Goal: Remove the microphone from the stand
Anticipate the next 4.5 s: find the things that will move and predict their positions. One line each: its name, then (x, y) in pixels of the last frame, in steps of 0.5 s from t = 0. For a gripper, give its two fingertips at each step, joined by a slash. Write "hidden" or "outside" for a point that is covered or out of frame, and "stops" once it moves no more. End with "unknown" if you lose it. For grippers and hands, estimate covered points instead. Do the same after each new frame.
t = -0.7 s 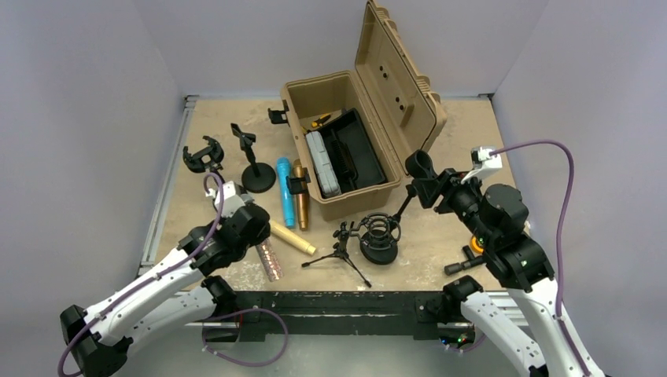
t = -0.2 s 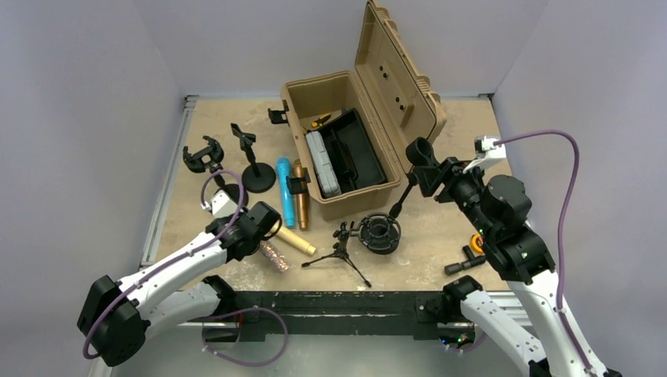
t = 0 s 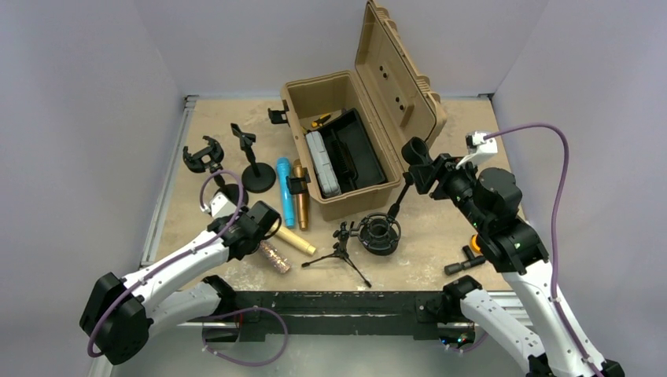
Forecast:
black round-base microphone stand with clip: (395, 201) (395, 201) (395, 201) (394, 202) (394, 206) (394, 207) (392, 213) (397, 217) stops
robot's left gripper: (245, 239)/(257, 226) (243, 243)/(267, 223) (301, 178)/(323, 178) (386, 152)/(406, 143) (399, 156)/(412, 147) (412, 154)/(420, 149) (415, 173)/(421, 172) (400, 179)/(405, 179) (395, 179)/(401, 179) (392, 187)/(400, 187)
robot's right gripper: (414, 166)/(429, 165) (413, 166)/(429, 165) (412, 165)/(428, 164) (409, 167)/(424, 166) (409, 169)/(424, 168) (406, 169)/(429, 167) (446, 147)/(473, 144) (448, 143)/(476, 141) (443, 145)/(470, 143) (441, 144)/(468, 142)

